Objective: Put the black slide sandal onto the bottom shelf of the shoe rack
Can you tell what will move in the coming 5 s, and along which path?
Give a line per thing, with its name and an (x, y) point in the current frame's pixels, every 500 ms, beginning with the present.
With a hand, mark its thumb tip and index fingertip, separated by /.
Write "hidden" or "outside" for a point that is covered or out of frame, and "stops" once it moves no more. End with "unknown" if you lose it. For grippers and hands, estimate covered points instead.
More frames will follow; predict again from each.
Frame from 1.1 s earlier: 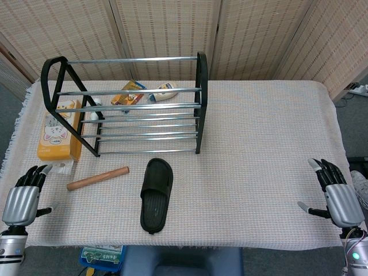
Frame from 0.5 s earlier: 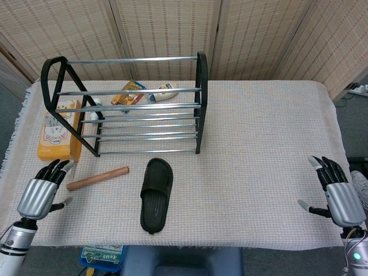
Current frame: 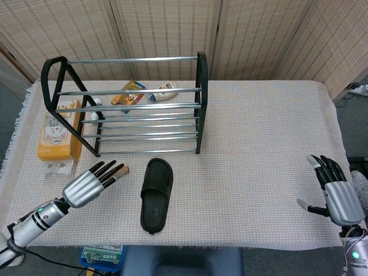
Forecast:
black slide sandal: (156, 195) (156, 195) (156, 195) (156, 195) (157, 195) (158, 197) (155, 192) (150, 183) (150, 171) (149, 159) (145, 152)
left robot hand: (106, 194)/(126, 171) (131, 196)/(151, 189) (151, 199)/(168, 191) (155, 198)/(171, 192) (159, 196)/(173, 194) (160, 196)/(172, 196) (157, 190)/(168, 191) (151, 181)/(163, 180) (151, 168)/(164, 167) (149, 156)/(163, 154) (145, 150)/(159, 145)
right robot hand: (297, 200)/(307, 156) (296, 200)/(305, 155) (301, 201)/(312, 157) (303, 201)/(316, 158) (306, 202)/(319, 158) (306, 201)/(320, 158) (307, 201)/(320, 158) (307, 201)/(321, 158) (310, 202)/(325, 159) (312, 203)/(327, 160) (312, 204)/(328, 161)

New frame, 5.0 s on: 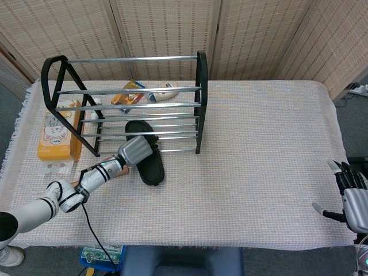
black slide sandal: (145, 152) (144, 149) (144, 150) (144, 150) (144, 150) (144, 150) (142, 147) (139, 142) (136, 138) stops
left robot hand: (145, 150)/(159, 145) (143, 148)/(159, 138) (142, 154)/(156, 147) (149, 176)/(165, 168) (156, 190)/(171, 186) (153, 185)/(168, 185) (149, 176)/(162, 178) (145, 170)/(158, 172) (141, 167)/(154, 169) (131, 174)/(144, 168) (110, 191)/(127, 167)

